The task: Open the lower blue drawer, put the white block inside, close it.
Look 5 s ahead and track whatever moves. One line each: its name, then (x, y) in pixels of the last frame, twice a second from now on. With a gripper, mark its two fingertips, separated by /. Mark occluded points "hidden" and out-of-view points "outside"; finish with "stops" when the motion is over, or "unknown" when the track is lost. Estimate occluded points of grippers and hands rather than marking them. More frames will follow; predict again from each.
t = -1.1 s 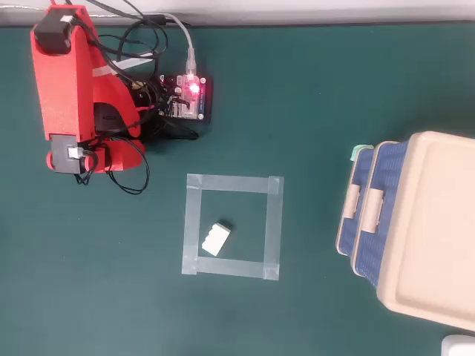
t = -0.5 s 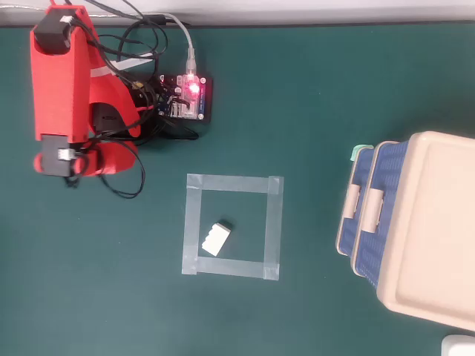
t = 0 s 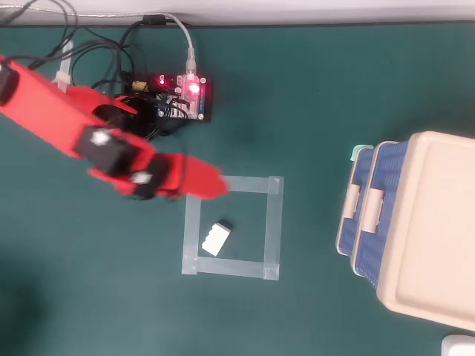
white block: (216, 239) (216, 239) (216, 239) (216, 239) (216, 239) (216, 239) (216, 239) (216, 239) (239, 228) (268, 215) (297, 201)
blue drawer: (402, 211) (402, 211) (402, 211) (402, 211) (359, 204) (325, 199) stops
gripper: (182, 192)/(202, 190) (286, 187)/(295, 184) (346, 195)/(355, 191) (362, 195)/(365, 194) (329, 189)/(331, 189) (271, 190)/(275, 189) (201, 204)/(218, 207) (206, 235)/(224, 245) (215, 236)/(233, 245) (207, 234)/(217, 238) (288, 203)/(299, 206)

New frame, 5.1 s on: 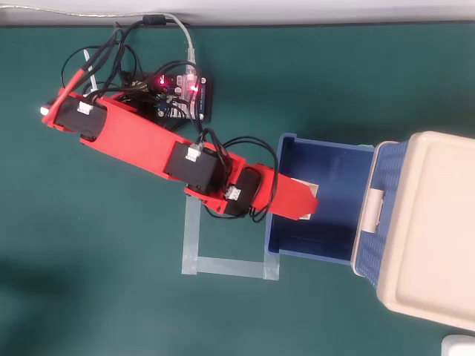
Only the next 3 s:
blue drawer: (322, 200) (322, 200) (345, 203) (402, 211) stops
gripper: (297, 201)/(308, 204) (250, 185)/(271, 190) (241, 180)/(263, 184) (335, 194)/(358, 195) (237, 206)/(261, 213) (85, 202)/(107, 201) (111, 153)/(131, 152)

